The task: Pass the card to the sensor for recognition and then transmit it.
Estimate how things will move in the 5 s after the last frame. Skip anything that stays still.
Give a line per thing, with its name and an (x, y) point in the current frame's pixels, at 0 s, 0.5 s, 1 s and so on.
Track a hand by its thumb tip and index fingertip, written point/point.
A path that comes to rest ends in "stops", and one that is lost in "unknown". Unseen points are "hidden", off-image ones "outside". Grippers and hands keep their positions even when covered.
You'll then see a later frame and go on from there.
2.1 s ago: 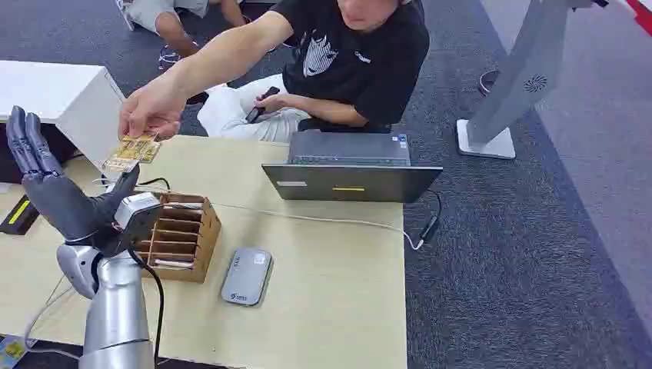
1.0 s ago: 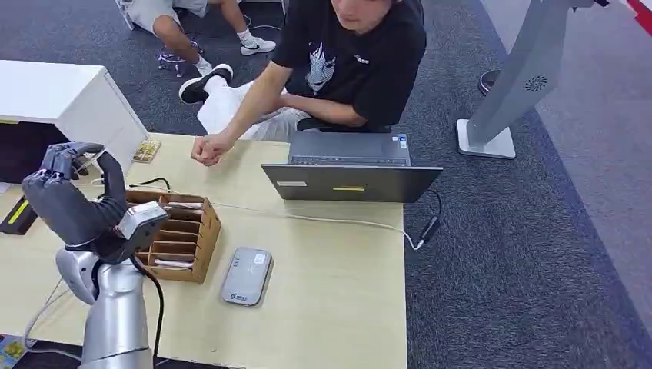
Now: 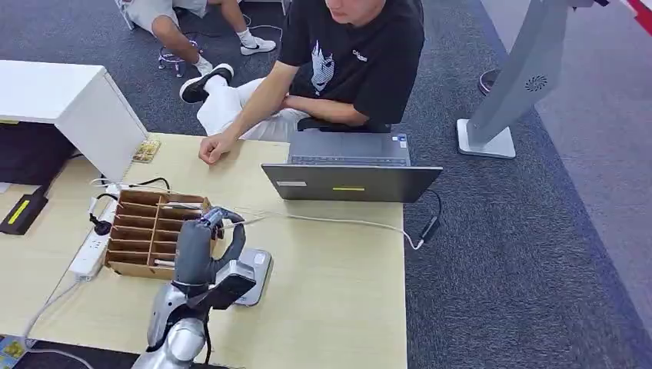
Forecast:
gold patterned card: (243, 222) (238, 245) (234, 252) (232, 256) (234, 263) (228, 261) (216, 252) (196, 232) (145, 165) (123, 133) (150, 139)
robot hand: (238, 224)/(238, 217) (231, 248)/(232, 241) (224, 259)/(226, 250) (222, 262)/(224, 253) (223, 268)/(225, 260) (219, 265)/(220, 258) (212, 257)/(212, 249) (195, 238)/(195, 230) (141, 175)/(141, 166) (106, 149)/(105, 138) (105, 147)/(90, 119)
human hand on the left: (202, 158)/(210, 161) (202, 158)/(210, 161) (202, 157)/(210, 161) (202, 157)/(210, 161) (202, 157)/(210, 161) (202, 157)/(210, 161) (202, 157)/(210, 161) (193, 153)/(201, 159) (148, 132)/(158, 147) (127, 118)/(122, 137) (151, 128)/(133, 143)

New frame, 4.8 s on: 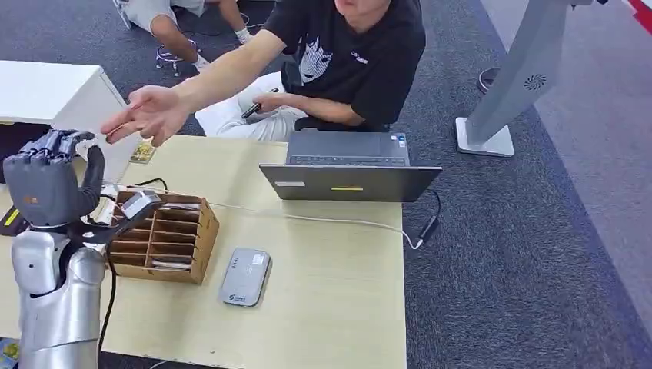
gold patterned card: (121, 127) (194, 157) (240, 175) stops
robot hand: (94, 148)/(92, 135) (121, 145)/(87, 96) (158, 152)/(111, 74) (154, 195)/(144, 112) (107, 219)/(122, 150) (94, 209)/(106, 140) (114, 215)/(123, 147) (129, 218)/(136, 155) (135, 219)/(144, 162) (142, 221)/(153, 168) (148, 221)/(161, 174)
human hand on the left: (124, 113)/(103, 130) (190, 150)/(179, 161) (234, 175)/(227, 178) (269, 77)/(277, 86) (343, 4)/(352, 3) (342, 3)/(350, 2) (353, 8)/(362, 1) (359, 9)/(368, 1) (363, 22)/(372, 17) (377, 57)/(384, 56) (385, 85)/(390, 88)

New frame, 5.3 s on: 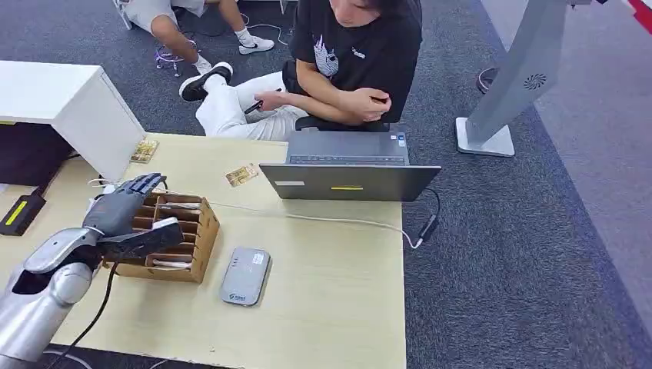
gold patterned card: (242, 175) (242, 175) (242, 175) (242, 175) (242, 175) (242, 175) (242, 175) (242, 175) (242, 175) (246, 169) (258, 142)
gold patterned card: (177, 208) (177, 208) (175, 208) (170, 204) (169, 194) (155, 165) (122, 130) (111, 119) (175, 134) (239, 171) (258, 142)
robot hand: (152, 218)/(164, 177) (159, 213)/(169, 171) (164, 206)/(166, 194) (160, 201)/(164, 189) (157, 190)/(161, 179) (139, 163)/(141, 153) (102, 132)/(104, 122) (82, 124)/(76, 107) (91, 132)/(48, 87) (82, 163)/(10, 107) (31, 220)/(0, 199)
human hand on the left: (386, 96)/(389, 102) (386, 96)/(389, 102) (386, 96)/(389, 102) (346, 97)/(346, 104) (249, 115)/(242, 122) (178, 133)/(173, 143) (143, 117)/(148, 134) (131, 114)/(126, 126) (168, 130)/(162, 140) (238, 167)/(225, 177) (255, 140)/(247, 147)

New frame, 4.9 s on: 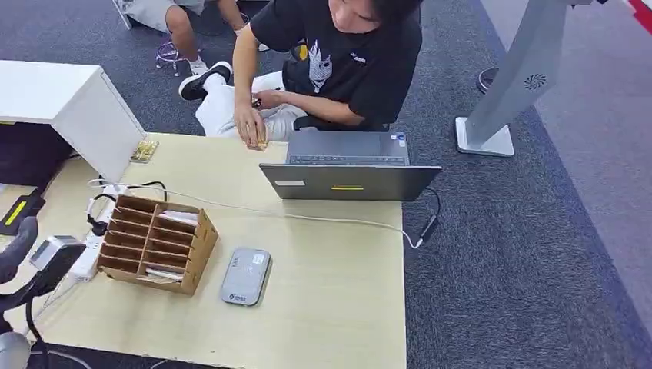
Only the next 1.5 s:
human hand on the left: (263, 140)/(255, 146) (226, 143)/(215, 151) (189, 146)/(175, 157) (159, 149)/(144, 161)

